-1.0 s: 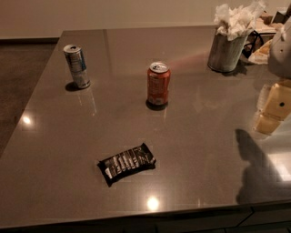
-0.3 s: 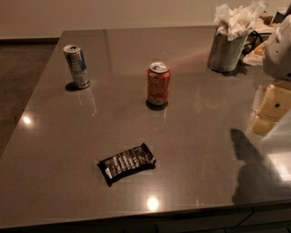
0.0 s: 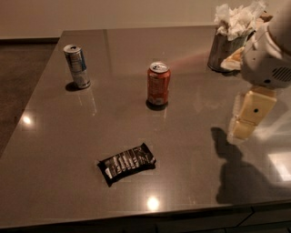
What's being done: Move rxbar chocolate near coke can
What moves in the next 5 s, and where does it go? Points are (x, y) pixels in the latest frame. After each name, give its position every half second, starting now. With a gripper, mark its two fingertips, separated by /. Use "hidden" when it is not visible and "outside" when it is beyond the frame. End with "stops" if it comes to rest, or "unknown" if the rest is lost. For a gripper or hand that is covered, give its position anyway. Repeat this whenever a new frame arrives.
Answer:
black chocolate rxbar: (127, 163) (127, 163) (127, 163) (127, 163) (127, 163) (126, 163) (125, 162) (133, 149) (145, 127) (154, 118) (160, 114)
robot gripper with yellow fingers: (234, 141)/(222, 66) (205, 155)/(187, 80) (183, 170)/(160, 97) (172, 181)/(148, 110) (159, 182)/(139, 119) (148, 177)/(133, 129) (139, 164)/(133, 142) (145, 151)/(141, 135) (156, 132)/(154, 118) (163, 123)/(161, 110) (168, 119)/(167, 107)

